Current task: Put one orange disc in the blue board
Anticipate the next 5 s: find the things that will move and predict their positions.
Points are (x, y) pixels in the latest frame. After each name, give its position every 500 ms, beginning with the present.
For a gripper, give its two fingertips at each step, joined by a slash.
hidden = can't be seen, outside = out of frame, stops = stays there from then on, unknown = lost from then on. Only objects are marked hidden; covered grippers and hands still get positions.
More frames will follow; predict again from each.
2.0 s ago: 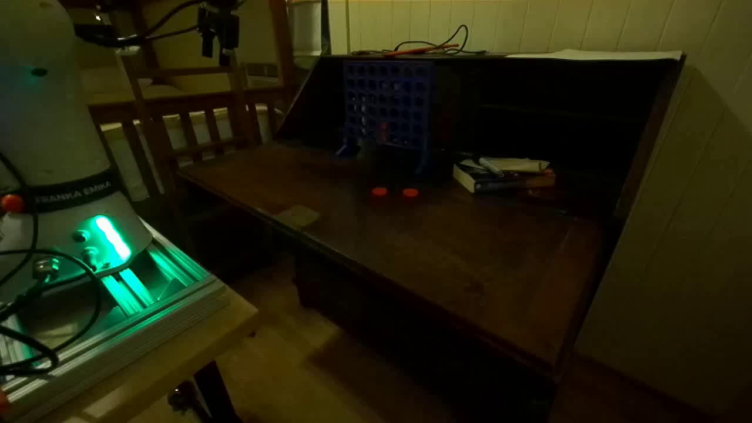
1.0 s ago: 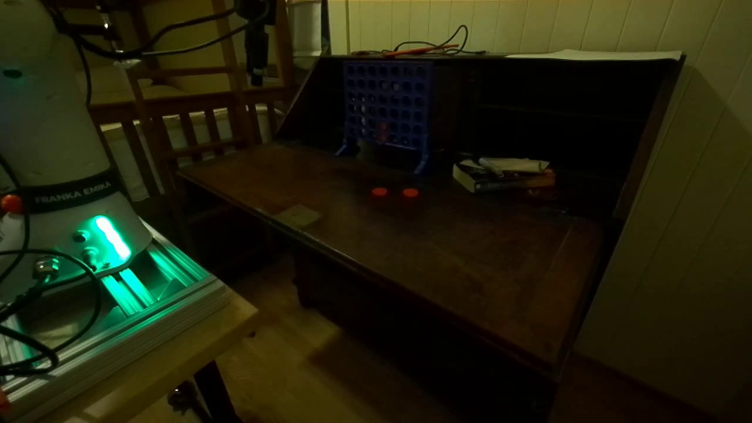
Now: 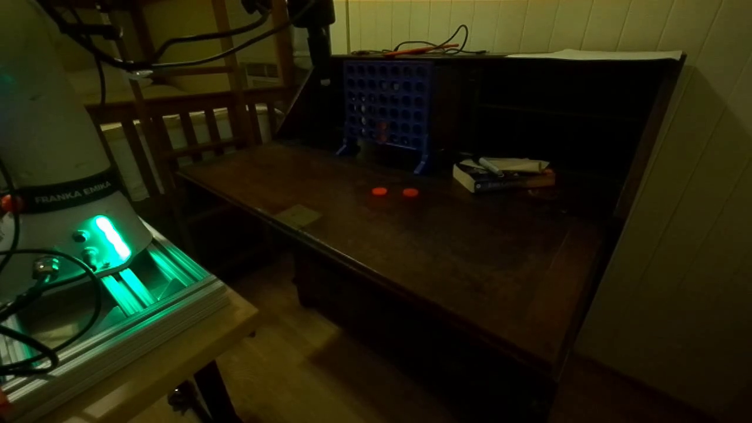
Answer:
gripper: (329, 96)/(325, 84) (334, 101)/(328, 89) (364, 118)/(347, 108) (382, 147)/(362, 137) (387, 160)/(365, 150) (382, 174)/(359, 165) (383, 185)/(360, 176) (387, 189)/(365, 180) (391, 191)/(374, 185) stops

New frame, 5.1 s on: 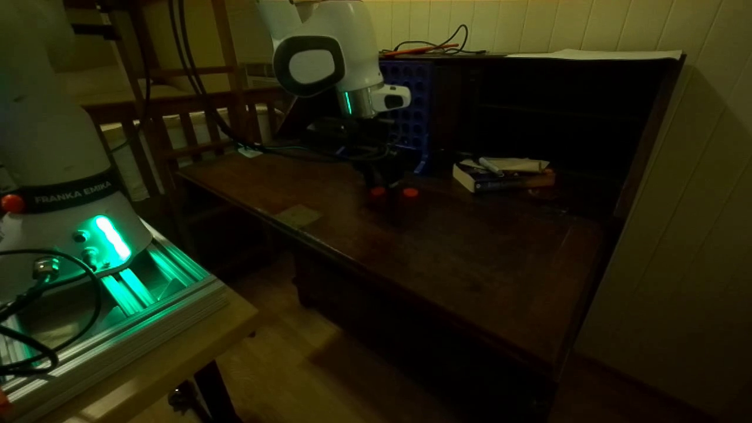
orange disc: (378, 192) (378, 193) (381, 193) (381, 193) (380, 192) (379, 186) (378, 173) (381, 142) (387, 115) (385, 94) (380, 74)
gripper: (392, 196)/(372, 188) (389, 196)/(377, 191) (393, 196)/(371, 188) (396, 192)/(375, 185) (392, 192)/(379, 188) (391, 191)/(381, 188) (387, 172)/(378, 170) (390, 136)/(381, 136) (397, 108)/(387, 109) (392, 86)/(382, 87) (388, 61)/(378, 62)

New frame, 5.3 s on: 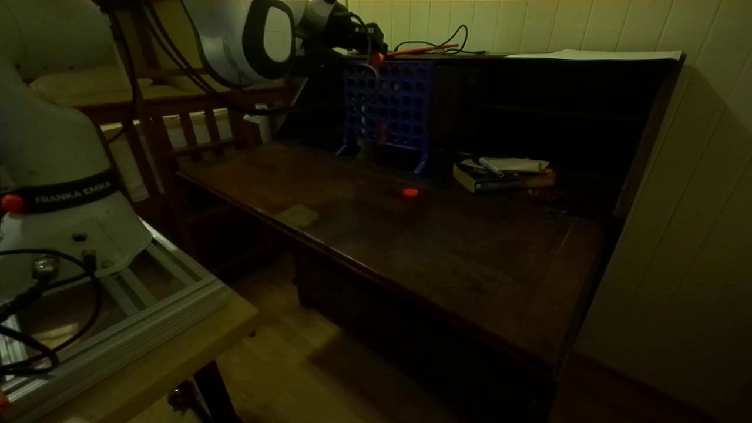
orange disc: (376, 60) (376, 55) (381, 46) (378, 40) (377, 40) (376, 46) (380, 50) (382, 52) stops
gripper: (384, 51)/(373, 51) (385, 48)/(374, 48) (386, 39)/(376, 39) (385, 33)/(374, 32) (383, 33)/(373, 32) (383, 40)/(373, 39) (387, 43)/(377, 42) (388, 45)/(378, 44) stops

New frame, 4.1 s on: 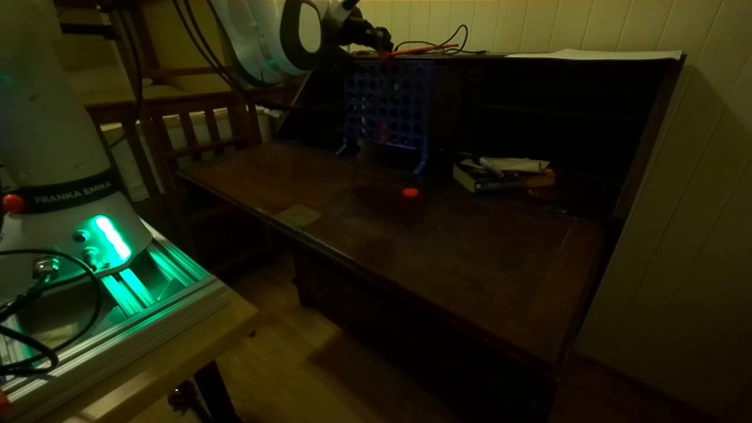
orange disc: (384, 55) (385, 55) (386, 55) (387, 57) (387, 59) (383, 111) stops
gripper: (389, 48)/(380, 47) (390, 49)/(380, 47) (391, 48)/(381, 46) (390, 51)/(380, 49) (390, 53)/(380, 51) (393, 53)/(371, 49) (395, 49)/(368, 44) (397, 36)/(369, 32) (392, 36)/(366, 32) (376, 61)/(352, 60) (358, 103)/(336, 100)

